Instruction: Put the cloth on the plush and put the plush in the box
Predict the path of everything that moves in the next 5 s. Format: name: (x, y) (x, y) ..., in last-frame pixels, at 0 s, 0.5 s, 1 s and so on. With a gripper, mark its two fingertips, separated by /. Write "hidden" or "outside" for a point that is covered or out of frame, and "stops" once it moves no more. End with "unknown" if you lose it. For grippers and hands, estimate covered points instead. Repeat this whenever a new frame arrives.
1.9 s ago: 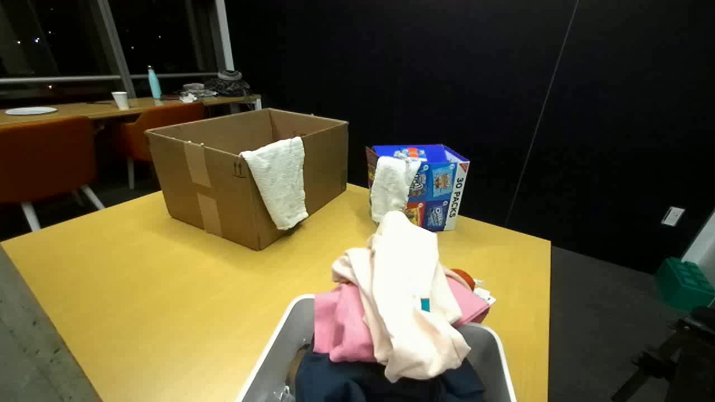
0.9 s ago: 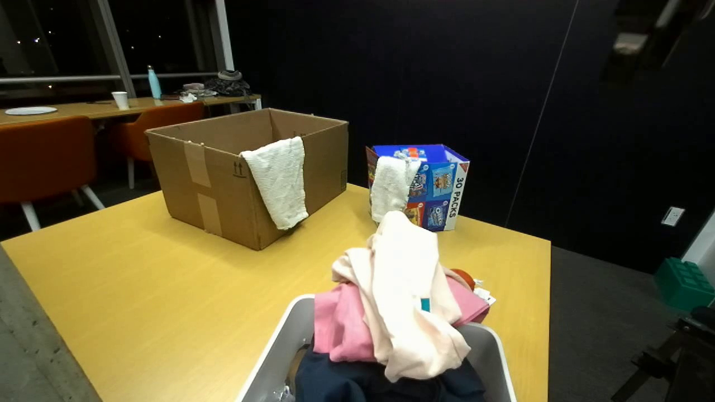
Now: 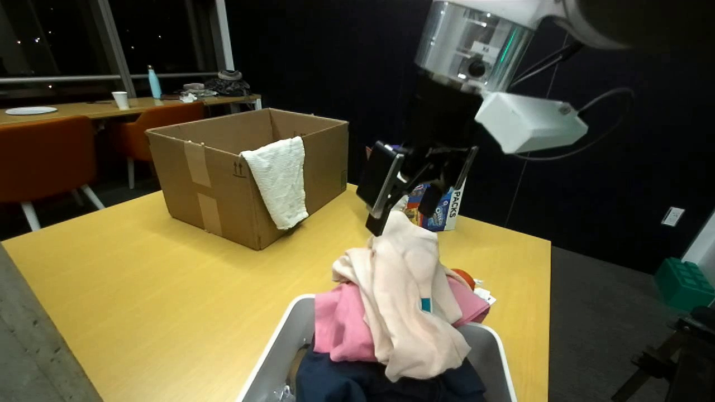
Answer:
pale peach printed shirt: (402, 297) (402, 301) (404, 296) (414, 282) (438, 253) (482, 260) (535, 266) (565, 267) (520, 279) (478, 291) (471, 297)
gripper: (423, 212)/(376, 229) (418, 250)/(377, 263) (399, 250)/(384, 254) (413, 207)/(411, 207) (474, 161)/(472, 161) (582, 206)/(579, 206) (635, 179)/(633, 179) (567, 166)/(565, 166) (495, 183)/(493, 183) (456, 172)/(446, 173) (464, 178)/(437, 183)

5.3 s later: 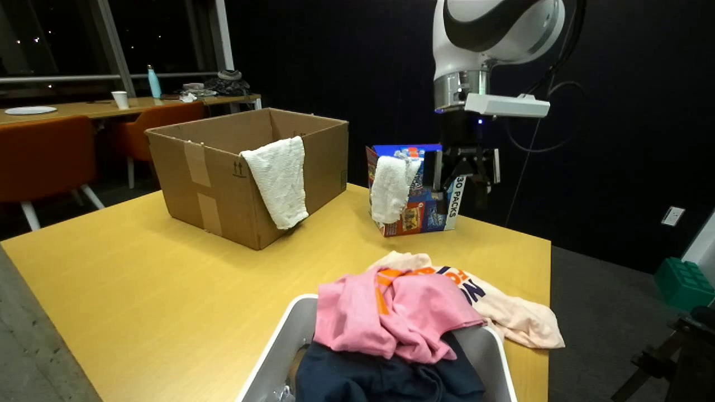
pale peach printed shirt: (467, 301) (467, 301) (467, 301) (467, 301) (467, 301) (467, 301) (467, 301) (463, 299) (451, 284) (487, 211) (507, 153)
gripper: (481, 207)/(445, 215) (499, 245)/(456, 247) (512, 268)/(464, 268) (506, 257)/(460, 255) (479, 266)/(437, 265) (468, 280)/(428, 279) (466, 285)/(429, 286) (455, 285)/(439, 285) (449, 256)/(443, 256) (488, 175)/(481, 176) (556, 86)/(549, 89)

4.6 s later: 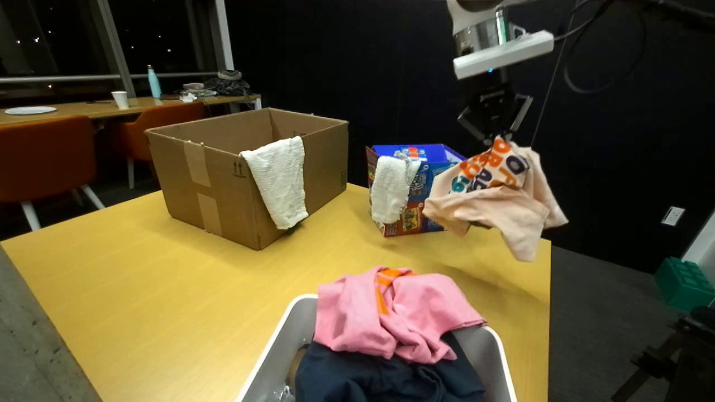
pale peach printed shirt: (496, 194) (510, 143) (501, 107) (461, 101) (446, 112) (450, 129) (456, 137) (459, 140) (463, 143) (465, 145) (466, 148)
orange round plush toy: hidden hidden hidden (457, 60) (455, 71) (457, 88) (460, 98) (460, 101) (460, 104) stops
gripper: (503, 154)/(497, 156) (557, 77)/(550, 80) (515, 64)/(510, 67) (480, 54)/(476, 57) (464, 71)/(461, 73) (469, 89)/(467, 92) (479, 95)/(478, 98) (490, 94)/(489, 97) (483, 95)/(483, 99) (470, 97)/(472, 100) (466, 97)/(468, 101)

